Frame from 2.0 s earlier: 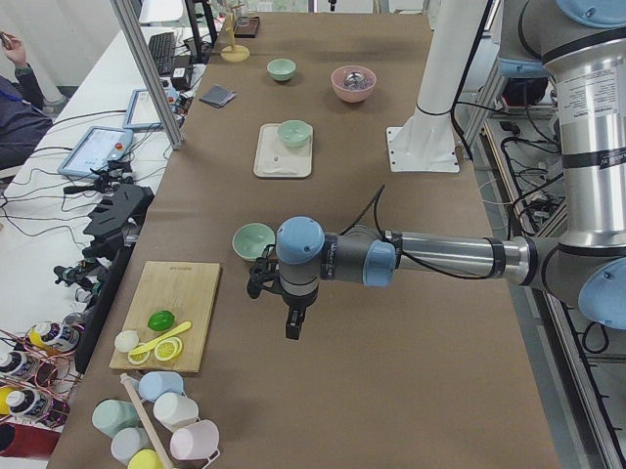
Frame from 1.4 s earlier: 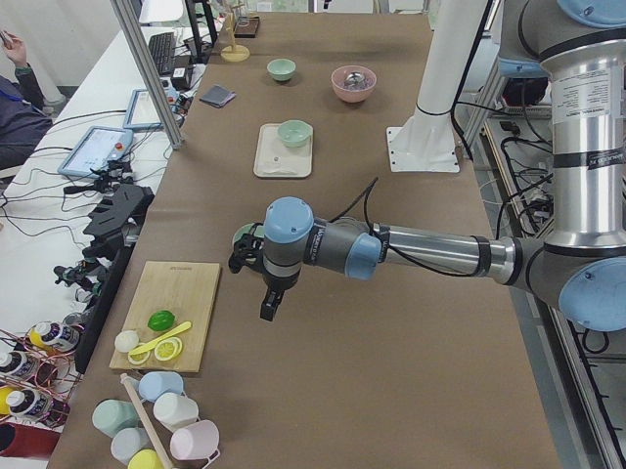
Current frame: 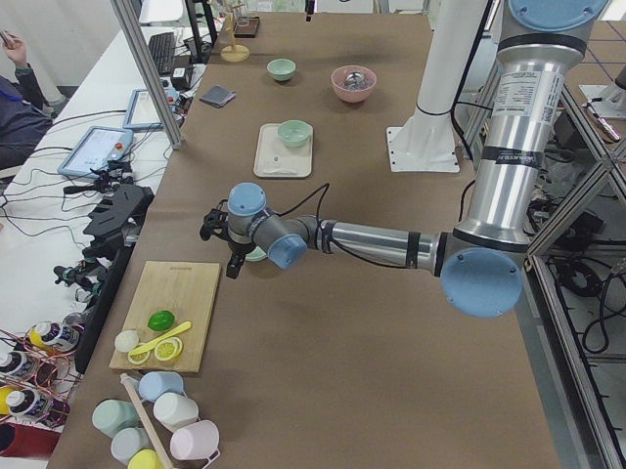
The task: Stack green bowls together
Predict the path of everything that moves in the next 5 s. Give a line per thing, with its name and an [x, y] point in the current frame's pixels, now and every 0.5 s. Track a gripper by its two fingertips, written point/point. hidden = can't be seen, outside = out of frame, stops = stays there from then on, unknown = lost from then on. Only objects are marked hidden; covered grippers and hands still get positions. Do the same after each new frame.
green bowl: [253, 241] [253, 241] [254, 241] [256, 236] [258, 212] [260, 187] [279, 147] [285, 137] [289, 132] [293, 128] [294, 128]
robot's left gripper: [235, 274]/[246, 249] [243, 266]/[249, 245] [248, 264]/[252, 252] [252, 259]/[252, 258] [252, 248]/[253, 248] [257, 205]/[258, 204] [278, 159]/[278, 158] [289, 136]/[289, 136] [290, 137]/[290, 136] stops

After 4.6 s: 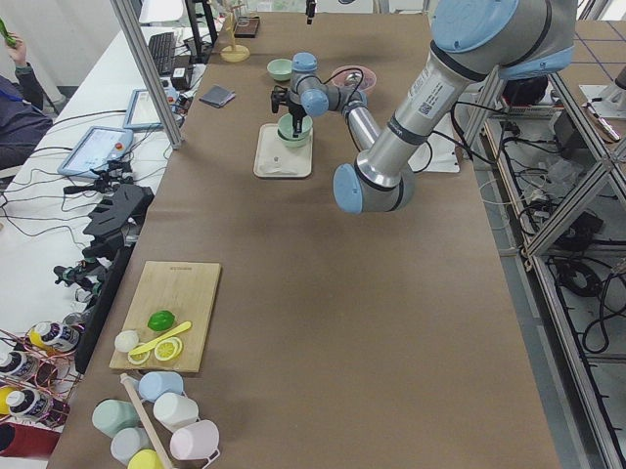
robot's left gripper: [295, 138]/[295, 137] [295, 138]/[295, 137] [293, 140]/[293, 139] [291, 142]/[291, 141] [292, 142]/[292, 141] [292, 141]/[292, 140] [289, 145]/[290, 129] [279, 163]/[286, 145] [250, 214]/[265, 193] [253, 278]/[271, 252] [257, 285]/[275, 259]
robot's right gripper: [310, 26]/[309, 17] [310, 26]/[309, 17] [310, 26]/[309, 17] [310, 26]/[309, 17] [310, 26]/[309, 17] [310, 26]/[309, 17] [310, 26]/[309, 18] [311, 29]/[310, 20] [306, 32]/[305, 24] [289, 46]/[289, 37] [289, 59]/[289, 50]

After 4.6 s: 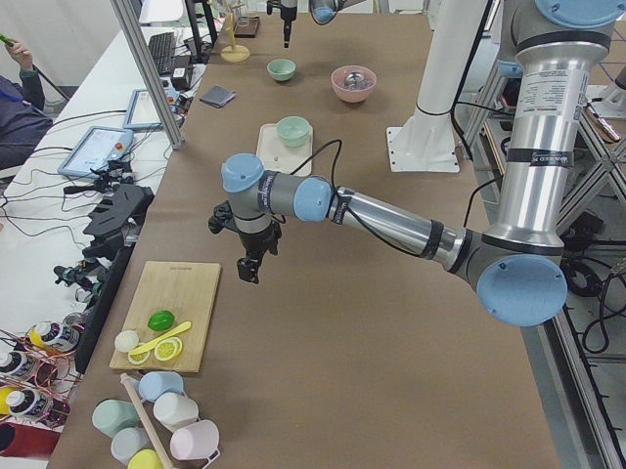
green bowl: [282, 69] [282, 69] [282, 69] [282, 69] [282, 69] [284, 70] [283, 71] [277, 73] [274, 83] [276, 97] [282, 108]
robot's left gripper: [255, 282]/[273, 256] [257, 285]/[275, 259] [257, 286]/[275, 260] [257, 286]/[275, 260] [257, 286]/[275, 260] [257, 286]/[275, 260] [257, 287]/[275, 260] [258, 294]/[274, 267] [251, 316]/[266, 285] [249, 344]/[268, 310] [252, 349]/[270, 315]
robot's right gripper: [288, 50]/[288, 41] [289, 60]/[289, 52] [288, 64]/[289, 57] [288, 65]/[288, 59] [288, 65]/[288, 61] [288, 65]/[288, 62] [287, 64]/[287, 64] [279, 66]/[279, 65] [276, 74]/[277, 73] [283, 94]/[284, 94] [292, 108]/[293, 108]

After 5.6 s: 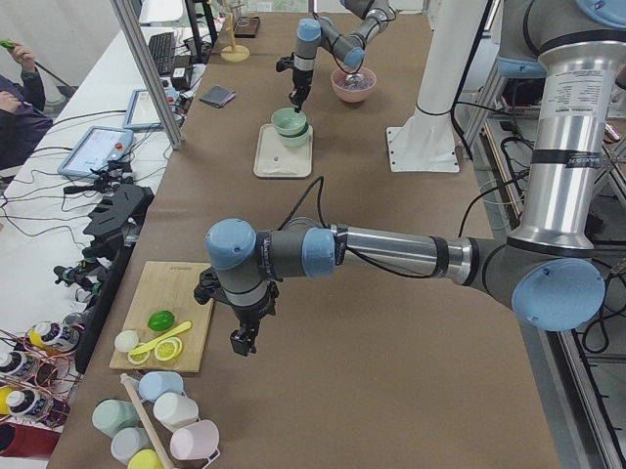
robot's left gripper: [252, 350]/[271, 316] [252, 350]/[271, 316] [254, 350]/[272, 316] [254, 350]/[272, 316] [255, 351]/[273, 317] [256, 352]/[274, 317] [257, 352]/[275, 318] [257, 352]/[275, 318] [257, 352]/[275, 318] [259, 351]/[276, 316] [274, 342]/[288, 308]
robot's right gripper: [297, 114]/[298, 113] [298, 116]/[299, 116] [300, 118]/[301, 118] [301, 119]/[302, 118] [301, 119]/[302, 118] [301, 119]/[302, 118] [300, 118]/[301, 118] [299, 119]/[301, 117] [294, 114]/[301, 104] [279, 81]/[285, 70] [286, 39]/[287, 28]

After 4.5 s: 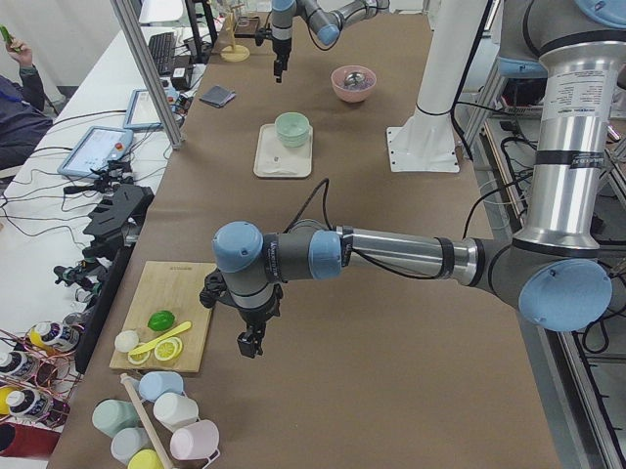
robot's left gripper: [259, 351]/[276, 317] [273, 343]/[287, 308] [276, 342]/[289, 308] [276, 344]/[290, 309] [276, 353]/[289, 318] [274, 354]/[288, 319] [277, 357]/[291, 322] stops
robot's right gripper: [280, 84]/[285, 72] [285, 42]/[287, 30] [306, 8]/outside [328, 3]/outside [329, 4]/outside [327, 6]/outside stops

